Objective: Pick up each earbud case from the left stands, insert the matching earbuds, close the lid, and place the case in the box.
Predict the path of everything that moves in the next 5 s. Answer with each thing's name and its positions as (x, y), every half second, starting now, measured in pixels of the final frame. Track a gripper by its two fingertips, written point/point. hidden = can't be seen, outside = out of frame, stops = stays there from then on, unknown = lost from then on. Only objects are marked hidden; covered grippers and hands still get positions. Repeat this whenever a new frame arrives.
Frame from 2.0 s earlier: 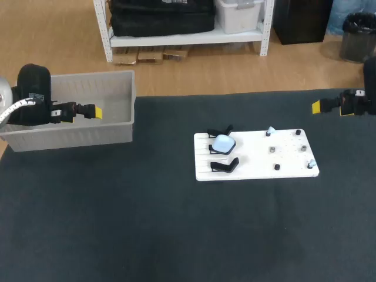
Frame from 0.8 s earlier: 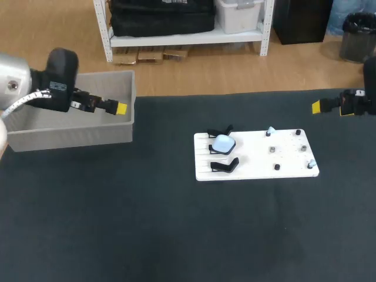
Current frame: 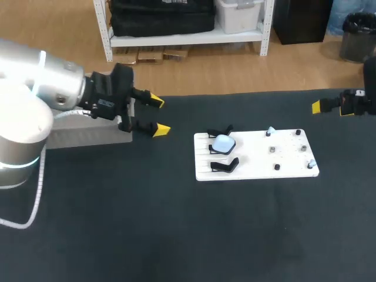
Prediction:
light blue earbud case: (223, 144) (223, 144) (223, 144) (223, 144) (223, 144) (224, 144) (224, 143) (224, 143) (224, 137) (223, 119) (222, 119)
robot's left gripper: (162, 105)/(167, 129) (185, 117)/(186, 141) (195, 129)/(194, 150) (207, 138)/(206, 150) (215, 141)/(214, 152) (218, 141)/(218, 151) (221, 142)/(221, 150) (222, 143)/(222, 150) (223, 136)/(223, 142) (222, 119)/(223, 125) (222, 119)/(222, 126)

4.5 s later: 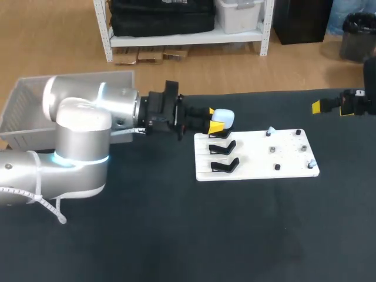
light blue earbud case: (223, 119) (222, 119) (222, 120) (226, 122) (231, 124) (234, 125) (236, 127) stops
robot's left gripper: (222, 119)/(223, 125) (222, 119)/(222, 126) (221, 119)/(222, 125) (228, 124)/(229, 131) (231, 124)/(231, 131) (234, 124)/(235, 131) (237, 127)/(237, 134) stops
robot's right gripper: (315, 111)/(340, 114) (315, 111)/(340, 114) (315, 111)/(340, 114) (306, 120)/(330, 123) (293, 130)/(316, 130) (278, 137)/(302, 135) (269, 139)/(294, 135) (255, 139)/(281, 133) (241, 138)/(267, 133) stops

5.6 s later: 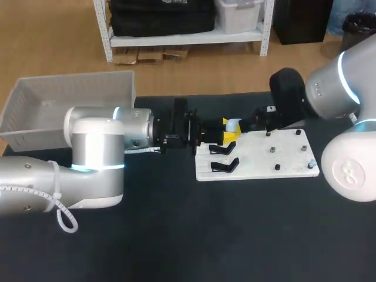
robot's right gripper: (240, 133)/(267, 130) (238, 126)/(266, 123) (241, 125)/(269, 123) (243, 135)/(271, 133) (240, 136)/(268, 134) (240, 134)/(268, 133) (239, 124)/(268, 123) (267, 125)/(296, 116) (302, 148)/(335, 135) (309, 169)/(338, 157) (307, 171)/(327, 162)

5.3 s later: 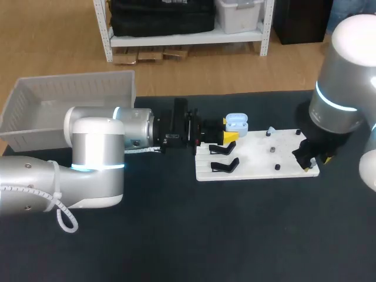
light blue earbud: (312, 163) (312, 163) (312, 163) hidden hidden (310, 133) (298, 133) (282, 129) (267, 123) (259, 118) (252, 119)
robot's right gripper: (306, 169)/(322, 162) (308, 169)/(322, 162) (311, 169)/(321, 164) (312, 168)/(318, 165) (312, 161)/(318, 158) (310, 138)/(316, 135) (291, 136)/(298, 133) (292, 136)/(299, 134) (265, 127)/(272, 127) (259, 122)/(266, 122) (251, 121)/(257, 123)

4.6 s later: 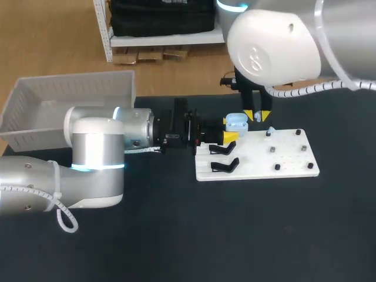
light blue earbud: (258, 117) (250, 119) (247, 120) (245, 121) (243, 121) (242, 121) (241, 120) (241, 119) (241, 117) (240, 122) (240, 122)
robot's right gripper: (256, 119)/(263, 119) (249, 122)/(256, 123) (247, 120)/(254, 121) (245, 122)/(252, 123) (243, 123)/(250, 125) (243, 123)/(249, 125) (241, 122)/(247, 124) (242, 122)/(248, 123) (241, 118)/(247, 120) (240, 123)/(246, 126) (240, 123)/(246, 126)

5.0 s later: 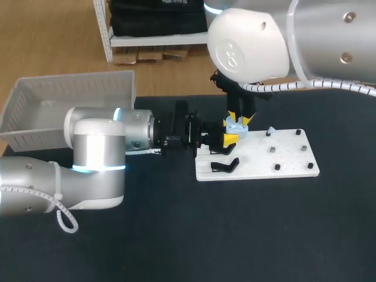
robot's right gripper: (240, 123)/(246, 126) (240, 122)/(246, 125) (240, 123)/(246, 125) (241, 124)/(246, 126) (240, 127)/(249, 130) (241, 115)/(252, 120) (268, 95)/(284, 101) (272, 104)/(291, 109) (270, 124)/(288, 127) (268, 129)/(282, 132) (266, 130)/(279, 133)

